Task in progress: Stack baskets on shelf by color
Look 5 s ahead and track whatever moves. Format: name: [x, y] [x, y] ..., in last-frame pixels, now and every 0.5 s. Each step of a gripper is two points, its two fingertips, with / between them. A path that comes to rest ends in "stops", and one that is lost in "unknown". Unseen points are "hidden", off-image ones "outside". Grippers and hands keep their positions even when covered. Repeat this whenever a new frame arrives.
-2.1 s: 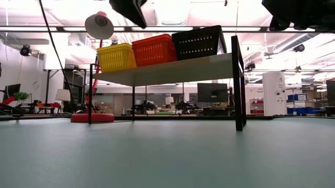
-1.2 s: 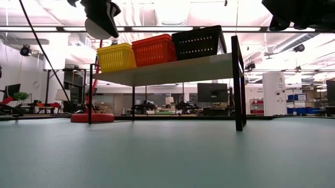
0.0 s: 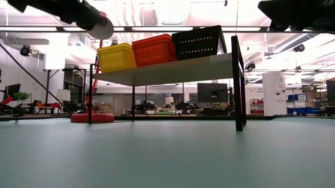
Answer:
robot's left gripper: [101, 17]/[101, 17] [89, 10]/[89, 10] [82, 14]/[82, 14] [74, 14]/[74, 14] [74, 21]/[74, 21] [74, 21]/[74, 21] [74, 22]/[74, 22] stops
robot's right gripper: [258, 4]/[258, 4] [258, 6]/[258, 6] [265, 11]/[265, 11] [268, 21]/[268, 21] [268, 24]/[268, 24] stops

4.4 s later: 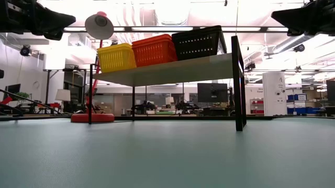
robot's right gripper: [268, 22]/[268, 22] [267, 24]/[267, 24] [267, 24]/[267, 24] [267, 24]/[267, 24] [267, 24]/[267, 24] [267, 24]/[267, 24] [267, 24]/[267, 24] [267, 24]/[267, 24] [270, 29]/[270, 29] [267, 51]/[267, 51] [266, 53]/[266, 53]

